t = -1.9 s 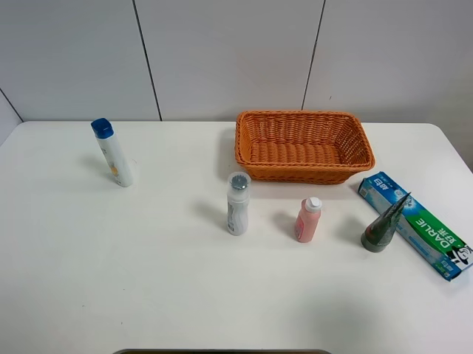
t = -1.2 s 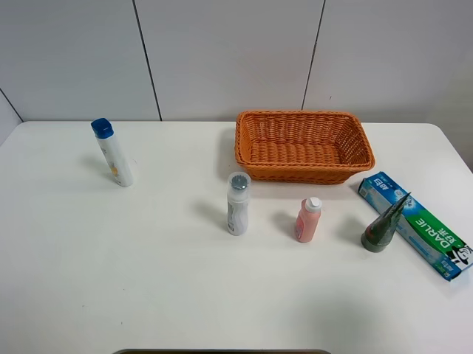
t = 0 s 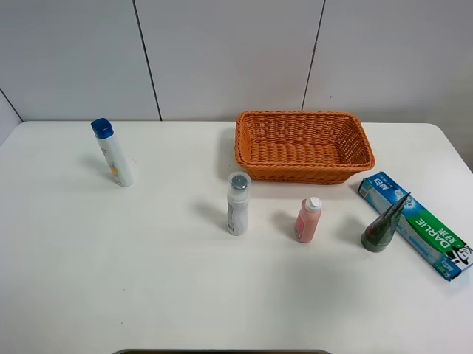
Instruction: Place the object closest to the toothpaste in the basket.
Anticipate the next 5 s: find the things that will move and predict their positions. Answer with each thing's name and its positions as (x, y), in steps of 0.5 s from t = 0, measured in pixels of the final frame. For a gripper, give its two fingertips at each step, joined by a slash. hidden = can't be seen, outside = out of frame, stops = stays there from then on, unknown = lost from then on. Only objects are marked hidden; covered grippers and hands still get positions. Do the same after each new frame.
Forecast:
dark L'Oreal face wash tube: (384, 226) (384, 226) (384, 226) (384, 226) (382, 226) (380, 224) (377, 223) (377, 225) (377, 226) (380, 208) (382, 151)
black robot gripper: outside outside (397, 193)/(442, 210) (383, 201)/(425, 217) (373, 207)/(410, 222) (369, 210)/(401, 223) (364, 213)/(392, 225) (368, 217)/(389, 226) (373, 219)/(389, 226) (376, 201)/(391, 209) (381, 146)/(392, 155)

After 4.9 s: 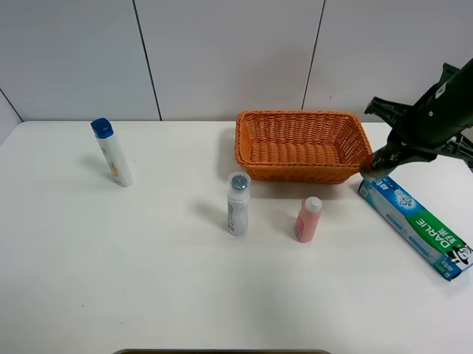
dark L'Oreal face wash tube: (384, 160) (369, 109) (347, 124) (340, 129) (336, 138) (335, 147) (335, 153) stops
black robot gripper: (382, 155)/(394, 164) (374, 105)/(383, 114) (345, 121)/(354, 131) (337, 126)/(346, 137) (332, 129)/(350, 140) (335, 125)/(362, 135) (339, 120)/(371, 131) outside outside outside outside

